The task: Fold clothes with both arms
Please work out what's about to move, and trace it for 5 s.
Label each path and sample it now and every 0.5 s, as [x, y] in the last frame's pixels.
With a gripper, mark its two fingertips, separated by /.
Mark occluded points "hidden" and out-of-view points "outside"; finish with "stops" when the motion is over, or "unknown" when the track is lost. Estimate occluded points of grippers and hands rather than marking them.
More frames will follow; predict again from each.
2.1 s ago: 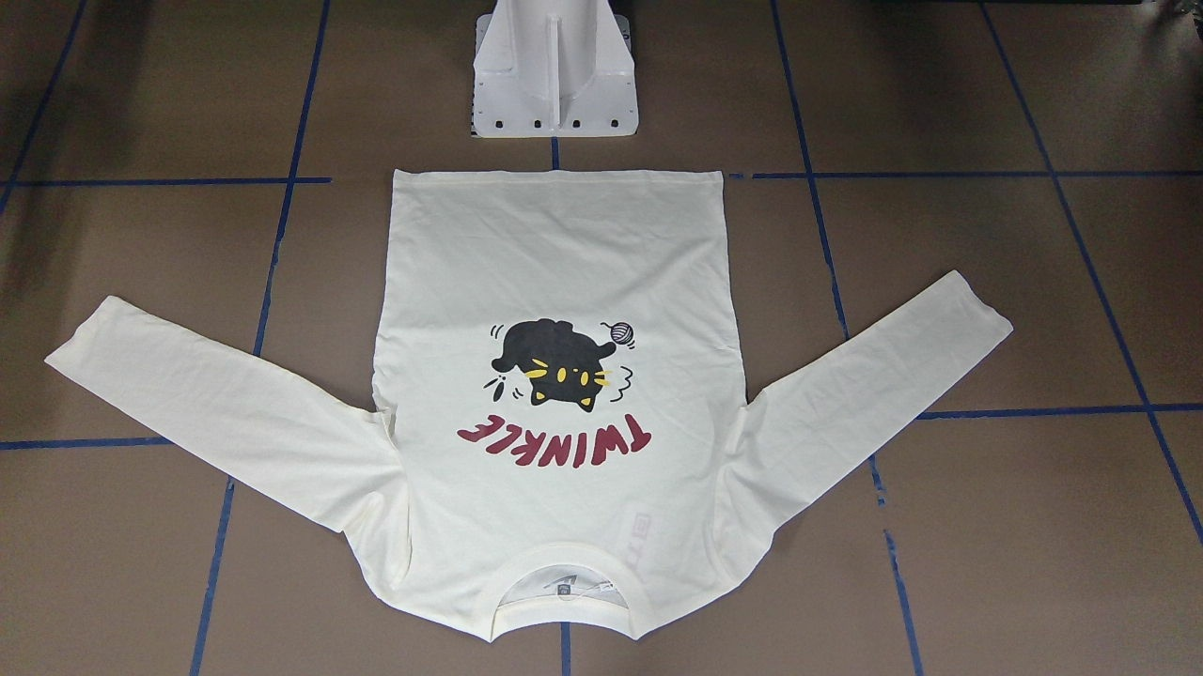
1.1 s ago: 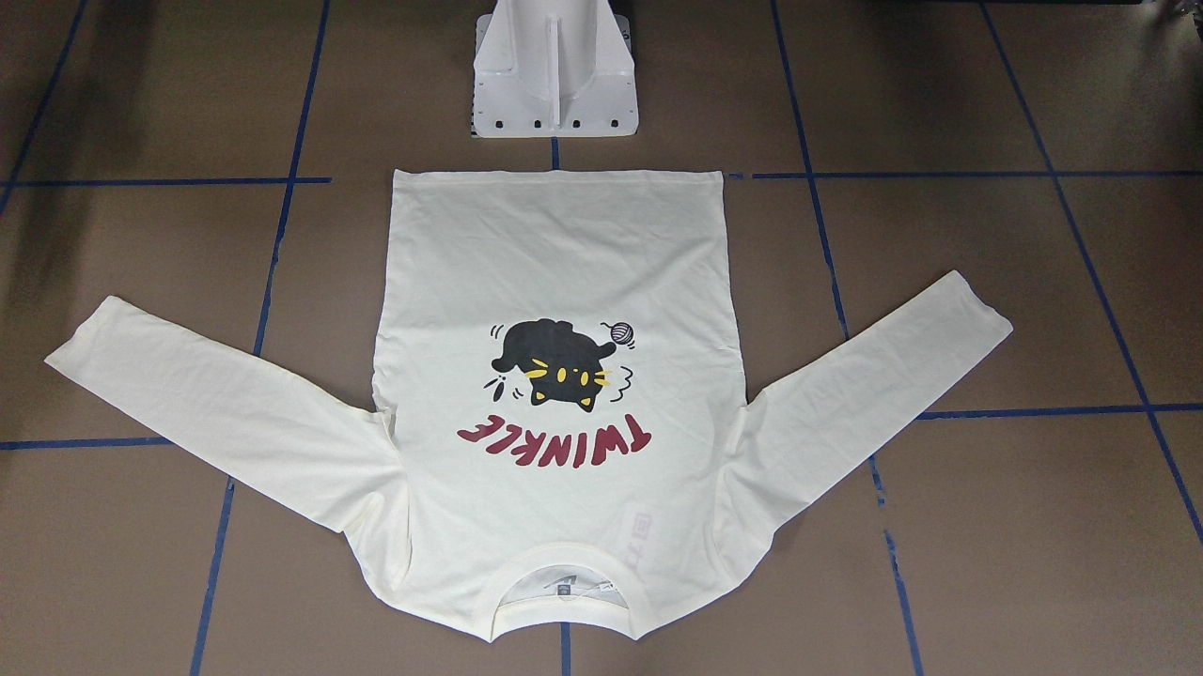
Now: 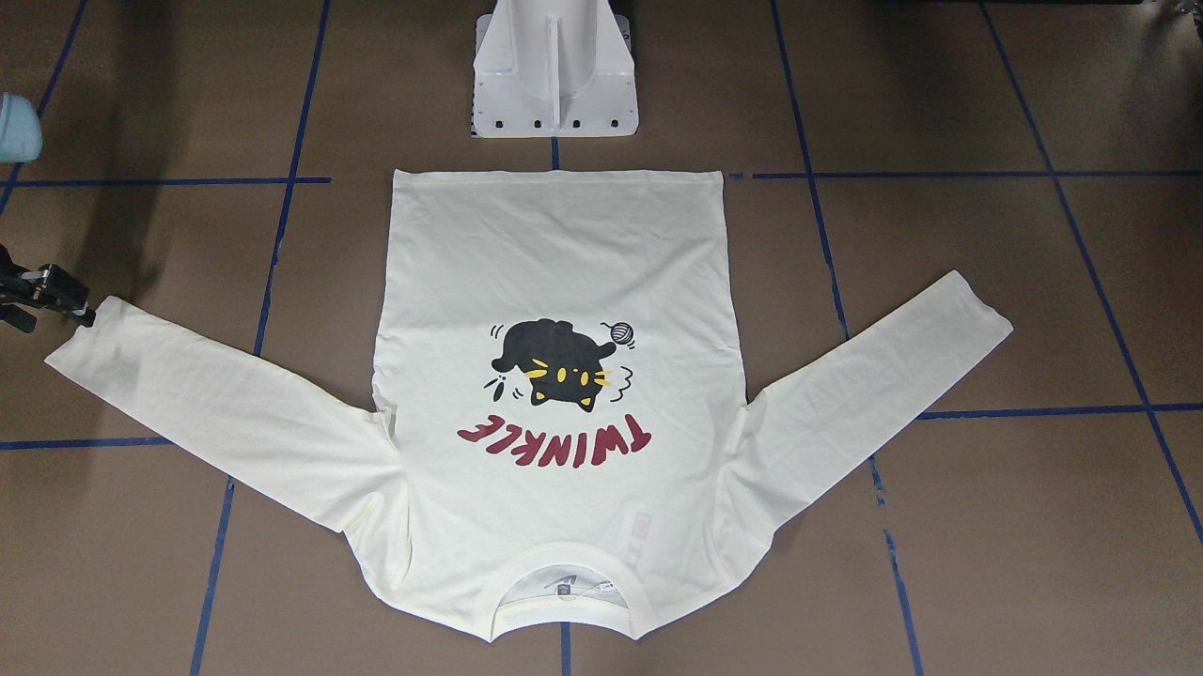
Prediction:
cream long-sleeved cat-print shirt: [556, 394] [556, 394] [556, 394] [557, 395] [561, 396] [569, 397] [580, 399] [590, 400] stops
robot's left gripper: outside outside outside outside outside outside outside outside outside [1162, 294]/[1097, 275] [1081, 319]/[1021, 312]
robot's right gripper: [91, 324]/[36, 329] [85, 356]/[32, 356] [77, 364]/[26, 363] [61, 365]/[52, 365] [101, 356]/[101, 356] [302, 359]/[302, 359] [551, 357]/[550, 357] [710, 357]/[709, 357] [732, 351]/[728, 351] [778, 341]/[726, 341] [625, 349]/[564, 345]

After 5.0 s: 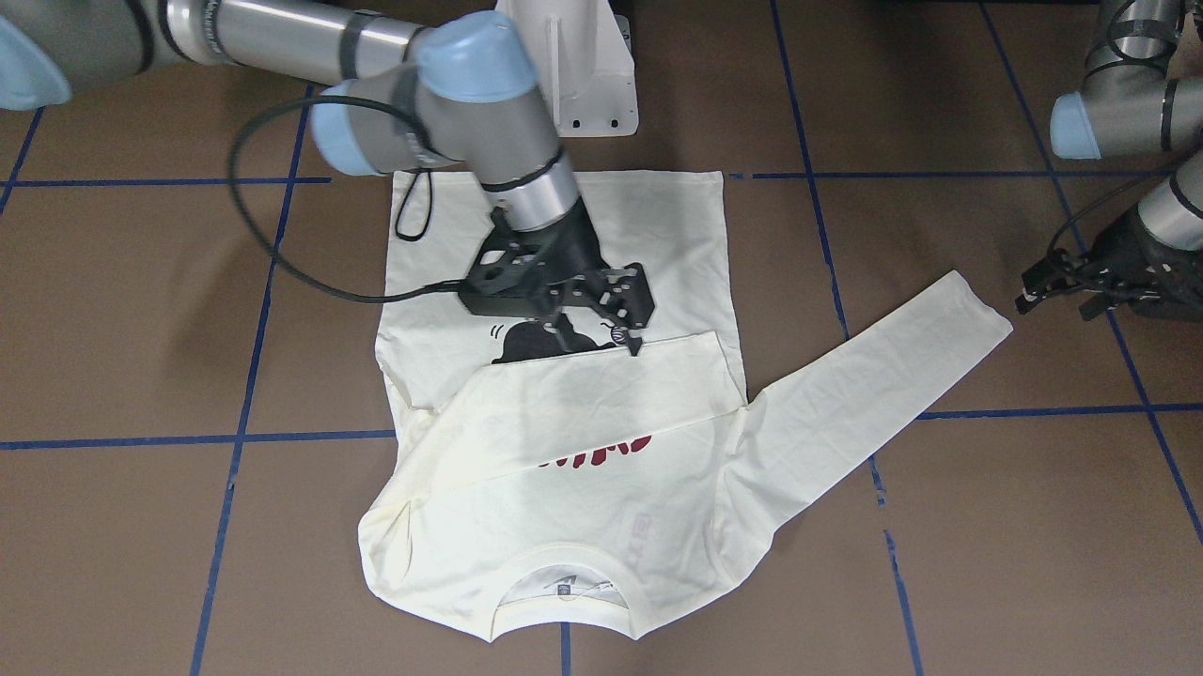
cream long-sleeved cat-print shirt: [592, 400] [592, 400] [592, 400] [590, 400] [587, 401] [580, 402] [565, 403] stops
robot's left gripper: [1085, 317]/[1024, 310] [1048, 330]/[999, 325] [1025, 332]/[986, 327] [1001, 331]/[999, 331] [946, 307]/[945, 307] [760, 290]/[759, 290] [502, 317]/[501, 317] [379, 325]/[376, 325] [399, 331]/[347, 325] [559, 313]/[513, 303] [653, 304]/[614, 294]
robot's right gripper: [644, 351]/[582, 347] [494, 327]/[437, 322] [459, 333]/[404, 326] [436, 336]/[384, 327] [367, 354]/[319, 340] [234, 357]/[170, 343] [108, 340]/[34, 333] [56, 323]/outside [101, 309]/[35, 310] [289, 277]/[235, 273] [393, 229]/[346, 221]

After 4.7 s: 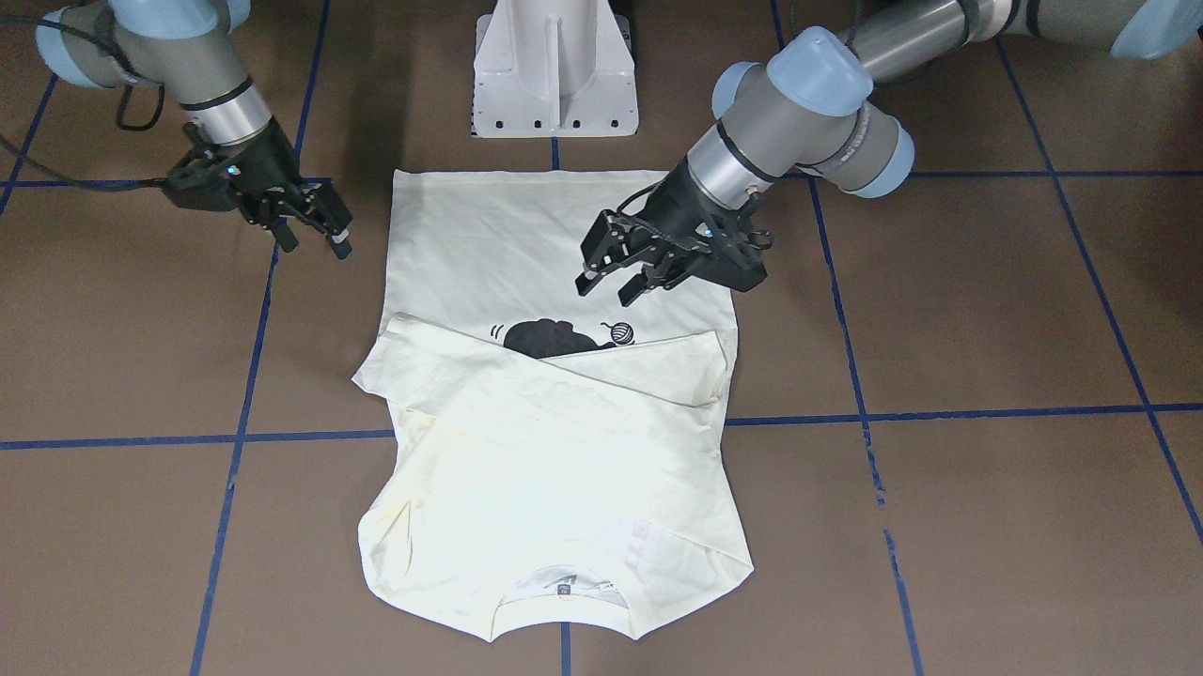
robot's left gripper: [615, 304]/[572, 292] [665, 307]/[624, 297] [673, 309]/[630, 300] [674, 308]/[630, 299] [673, 306]/[629, 297] [670, 301]/[627, 294] [693, 279]/[654, 276] [729, 215]/[691, 220] [729, 188]/[696, 195] [724, 178]/[694, 184] [732, 179]/[704, 186]
robot's right gripper: [342, 259]/[292, 253] [406, 215]/[362, 205] [417, 197]/[376, 185] [422, 186]/[384, 175] [418, 179]/[393, 172] [406, 176]/[406, 176] [403, 171]/[403, 171] [409, 161]/[409, 161] stops

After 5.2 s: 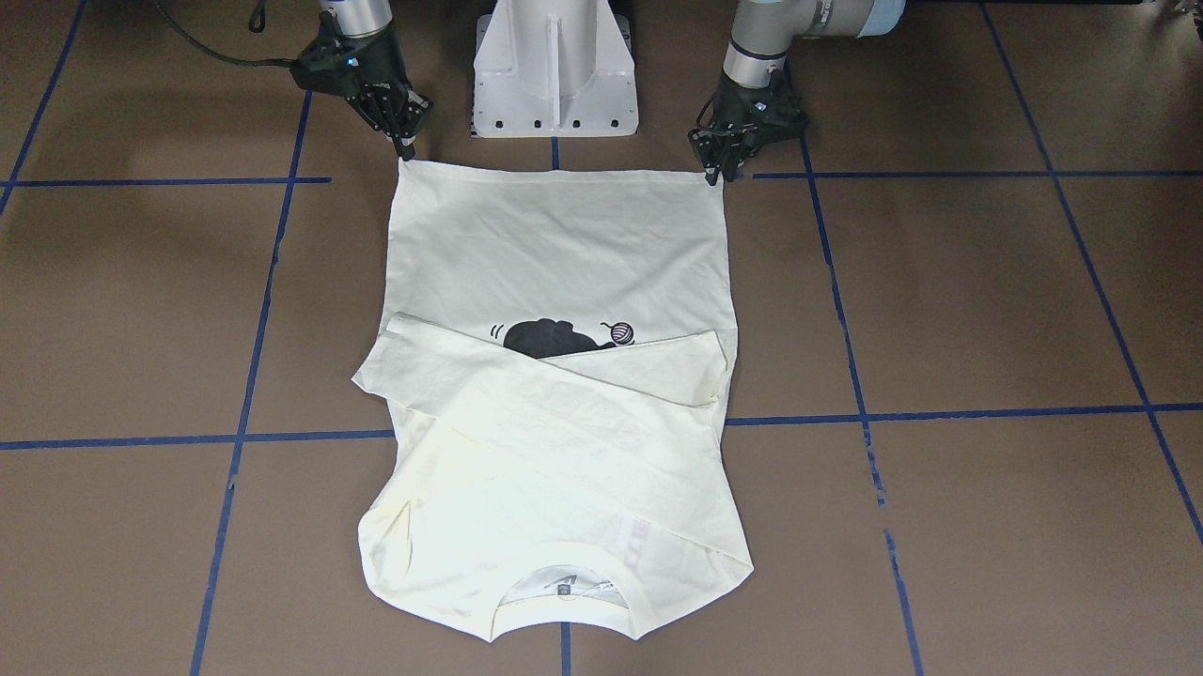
cream long-sleeved cat-print shirt: [556, 402] [556, 384] [556, 367] [556, 350] [558, 386] [560, 423] [558, 435] stops
robot's left gripper: [730, 181]/[708, 185] [710, 174]/[710, 174] [707, 126]/[706, 126] [703, 98]/[702, 98] [693, 200]/[693, 200] [742, 358]/[741, 358] [752, 425]/[752, 425] [770, 456]/[769, 456] [785, 468]/[781, 470] [808, 475]/[780, 485] [844, 494]/[815, 504]
robot's right gripper: [409, 162]/[409, 162] [410, 161]/[410, 161] [415, 120]/[415, 120] [406, 91]/[406, 91] [417, 162]/[417, 162] [375, 323]/[375, 323] [351, 453]/[351, 453] [374, 527]/[374, 527] [368, 539]/[368, 539] [374, 536]/[371, 534] [391, 470]/[367, 458]

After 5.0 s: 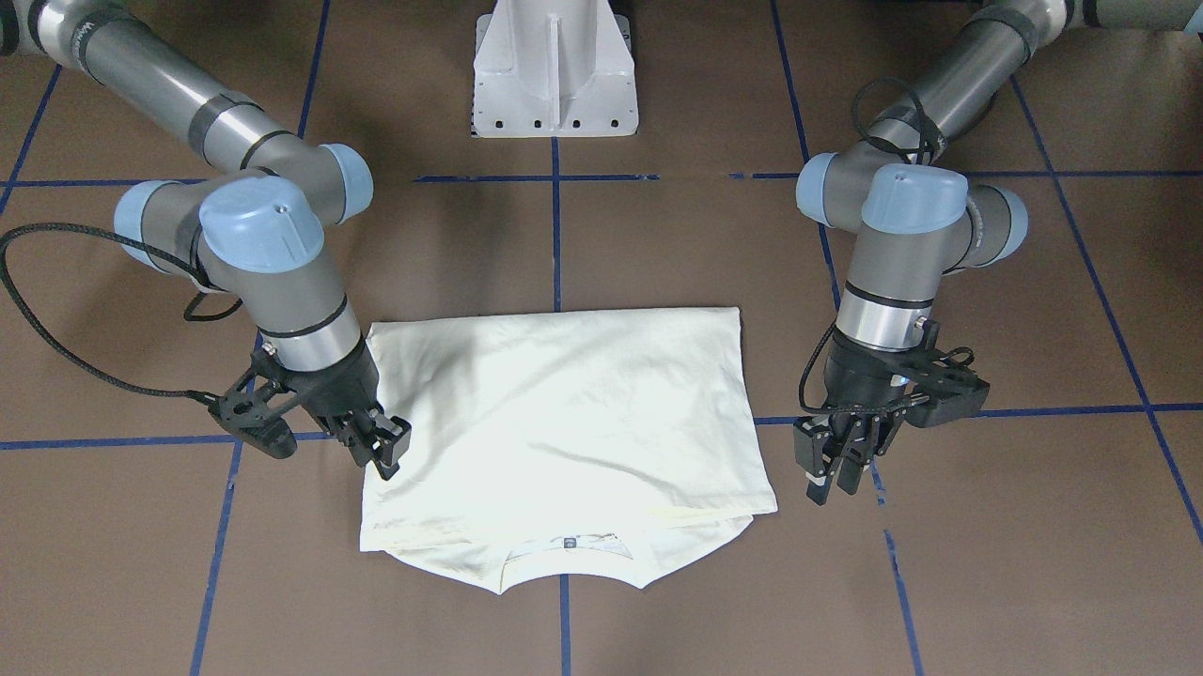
cream long-sleeved cat-print shirt: [562, 443] [562, 443] [562, 443] [562, 443] [562, 443] [522, 358] [475, 260] [472, 254] [472, 255] [472, 255] [481, 270]
robot's left gripper: [844, 494]/[815, 504] [851, 492]/[822, 501] [854, 493]/[826, 503] [855, 493]/[826, 503] [855, 494]/[826, 503] [839, 485]/[809, 493] [766, 375]/[737, 377] [675, 284]/[643, 286] [655, 255]/[625, 263] [658, 257]/[632, 265] [655, 272]/[650, 274]
robot's right gripper: [391, 479]/[370, 468] [402, 386]/[371, 368] [394, 344]/[366, 327] [391, 339]/[367, 325] [383, 330]/[381, 328] [384, 219]/[382, 218] [411, 77]/[408, 76] [417, 112]/[385, 104] [393, 215]/[351, 197] [386, 234]/[346, 215] [387, 238]/[346, 218]

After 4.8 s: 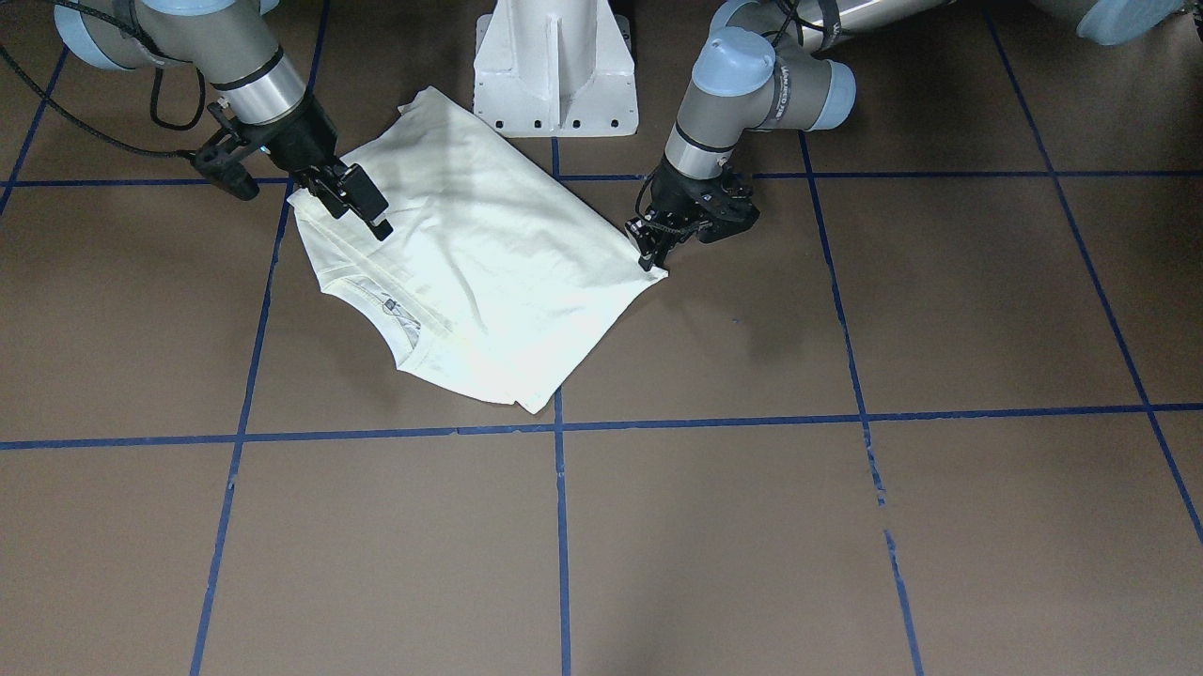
cream long-sleeved cat-print shirt: [472, 255] [498, 298] [524, 340] [550, 382] stops
robot's left gripper: [658, 265]/[639, 271] [673, 299]/[673, 299] [687, 420]/[687, 420] [663, 504]/[659, 505] [702, 426]/[674, 434] [701, 416]/[672, 423] [700, 416]/[670, 423] [700, 415]/[671, 422] [699, 415]/[670, 422] [698, 415]/[668, 422] [696, 337]/[671, 341]
robot's right gripper: [386, 238]/[345, 218] [398, 239]/[357, 220] [437, 243]/[395, 229] [453, 239]/[412, 227] [490, 225]/[445, 211] [497, 241]/[464, 223] [489, 249]/[458, 231] [486, 244]/[456, 226] [479, 238]/[459, 226] [470, 227]/[468, 226] [465, 214]/[463, 213]

